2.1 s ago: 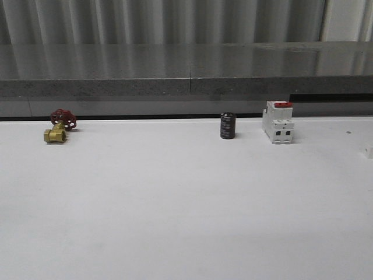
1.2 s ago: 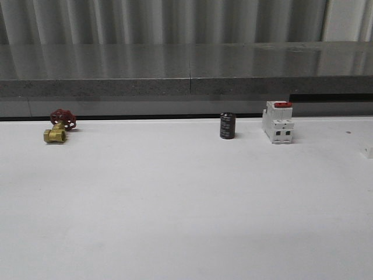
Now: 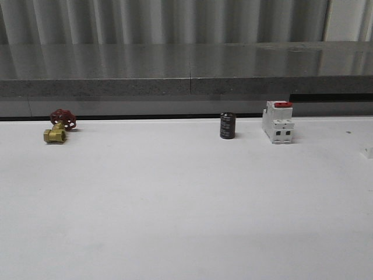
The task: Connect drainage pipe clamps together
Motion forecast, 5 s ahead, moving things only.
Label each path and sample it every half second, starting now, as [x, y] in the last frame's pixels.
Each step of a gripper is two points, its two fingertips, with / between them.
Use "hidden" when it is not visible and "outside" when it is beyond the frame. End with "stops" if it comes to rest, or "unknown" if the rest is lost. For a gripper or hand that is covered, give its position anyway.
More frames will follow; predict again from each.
white half-ring pipe clamp: hidden hidden hidden hidden hidden hidden hidden hidden [121, 162] [123, 167] [122, 178]
robot's left gripper: outside outside outside outside outside outside outside outside [92, 160]/[104, 159] [100, 171]/[111, 169] [99, 184]/[110, 182]

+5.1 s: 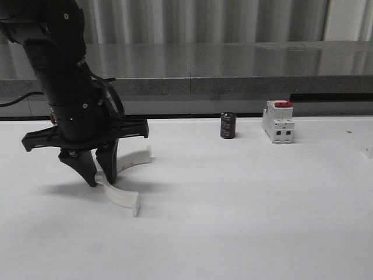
robot's left gripper: [98, 183]/[112, 182] [92, 161]/[126, 157] outside/[29, 57] outside outside outside stops

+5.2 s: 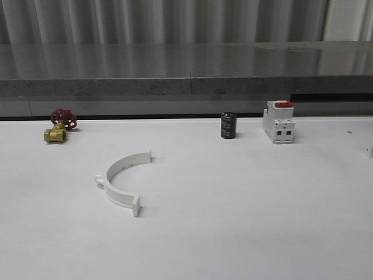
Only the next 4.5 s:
white half-ring pipe clamp: [369, 152] [368, 151] [349, 138] [299, 137] [236, 149] [185, 160] [180, 166] [175, 170] [171, 176] [167, 181]
robot's right gripper: outside outside outside [293, 141]/[308, 143] [246, 148]/[261, 150] [195, 160]/[208, 162] [191, 160]/[205, 161] [189, 166]/[202, 167] [186, 176]/[199, 177] [182, 177]/[195, 178]

